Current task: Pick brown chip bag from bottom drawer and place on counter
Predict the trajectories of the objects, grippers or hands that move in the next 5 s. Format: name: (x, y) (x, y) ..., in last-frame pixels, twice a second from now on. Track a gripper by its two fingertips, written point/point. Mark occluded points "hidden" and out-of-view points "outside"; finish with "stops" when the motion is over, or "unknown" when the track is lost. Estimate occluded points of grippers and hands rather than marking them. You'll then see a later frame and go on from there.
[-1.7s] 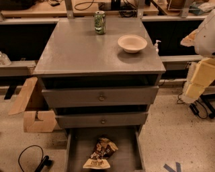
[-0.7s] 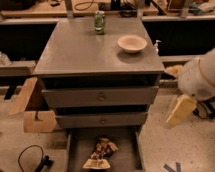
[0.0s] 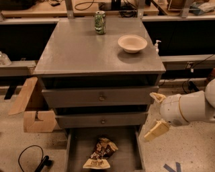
white gripper with yellow fingers: (151, 94)/(145, 139) (152, 91)/(142, 134) (143, 97)/(131, 137) (131, 108)/(118, 144) (122, 119)/(110, 150) (119, 122)/(107, 152) (114, 128)/(102, 156) (108, 135)/(97, 161) (104, 140)/(94, 164) (102, 143)/(93, 166) (100, 145)/(92, 166)

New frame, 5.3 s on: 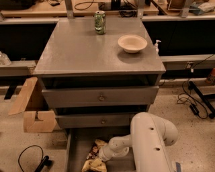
brown chip bag: (97, 157) (97, 158) (97, 159) (98, 162) (102, 165) (106, 168) (114, 161) (118, 146) (117, 142) (104, 111) (100, 77)
white gripper with yellow fingers: (99, 146)/(91, 165) (97, 151)/(92, 163) (96, 155)/(93, 162) (96, 159)/(94, 166) (99, 161)/(97, 168) (103, 164)/(102, 171) (111, 157)/(110, 166) (117, 141)/(113, 152) (115, 136)/(111, 146) (104, 102)/(99, 113) (100, 67)/(95, 77)

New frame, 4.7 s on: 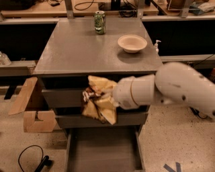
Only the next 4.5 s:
brown chip bag: (100, 100) (100, 65) (85, 41) (68, 27) (62, 26) (59, 25) (62, 26) (63, 27) (60, 37) (57, 47)
white gripper with yellow fingers: (100, 91)/(95, 102) (100, 55)/(95, 65) (84, 29)/(79, 39) (67, 16)/(62, 25) (62, 15)/(57, 24) (59, 16)/(55, 24) (62, 17)/(57, 25) (63, 18)/(58, 26) (66, 15)/(55, 32) (70, 11)/(53, 37)

